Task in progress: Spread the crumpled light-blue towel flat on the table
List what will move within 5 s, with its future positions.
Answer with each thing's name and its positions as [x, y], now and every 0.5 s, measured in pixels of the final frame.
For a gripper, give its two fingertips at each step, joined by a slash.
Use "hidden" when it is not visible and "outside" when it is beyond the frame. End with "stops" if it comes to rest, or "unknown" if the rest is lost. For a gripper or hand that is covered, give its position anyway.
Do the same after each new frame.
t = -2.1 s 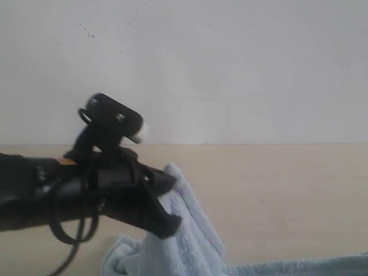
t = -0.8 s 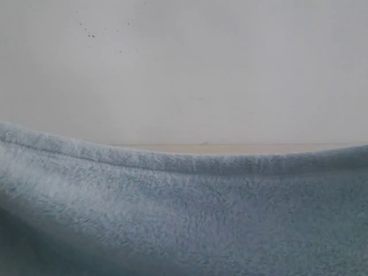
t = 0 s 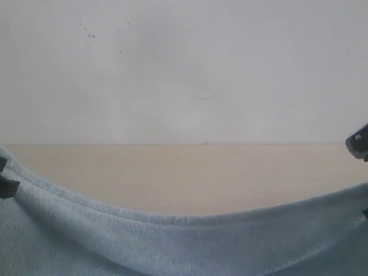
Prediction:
light-blue towel: [178, 241] [193, 232] [195, 228] [193, 229] [193, 229] [190, 230] [185, 231] stops
robot's left gripper: outside/[1, 162] [27, 143]/[37, 146] outside/[25, 124] outside outside outside outside outside outside outside outside
robot's right gripper: outside [351, 152]/[354, 150] outside outside outside outside outside outside [361, 215]/[361, 215] [353, 225]/[353, 225] [324, 224]/[324, 224]

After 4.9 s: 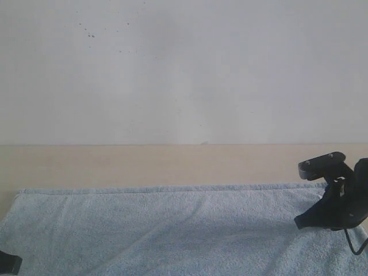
robot's left gripper: outside outside outside [6, 236]/[9, 237] [17, 205]/[37, 208] [42, 212]/[59, 215] [45, 209]/[62, 213] [39, 177]/[56, 180] [45, 183]/[47, 183] [33, 193]/[35, 193] [13, 164]/[15, 164]
robot's right gripper: [325, 224]/[325, 224] [325, 225]/[325, 225] [349, 227]/[350, 227] [347, 210]/[347, 210] [310, 183]/[310, 183] [310, 177]/[310, 177] [311, 179]/[311, 178] [311, 180]/[311, 180] [311, 180]/[311, 180] [312, 181]/[312, 181] [313, 183]/[314, 183]

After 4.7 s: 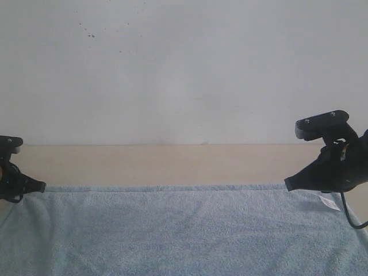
robot's left gripper: [18, 189]/[20, 189] [6, 145]/[8, 146] outside outside outside outside outside outside outside outside outside
robot's right gripper: [313, 183]/[313, 183] [314, 170]/[315, 170] [352, 127]/[352, 127] outside outside outside outside outside outside stops

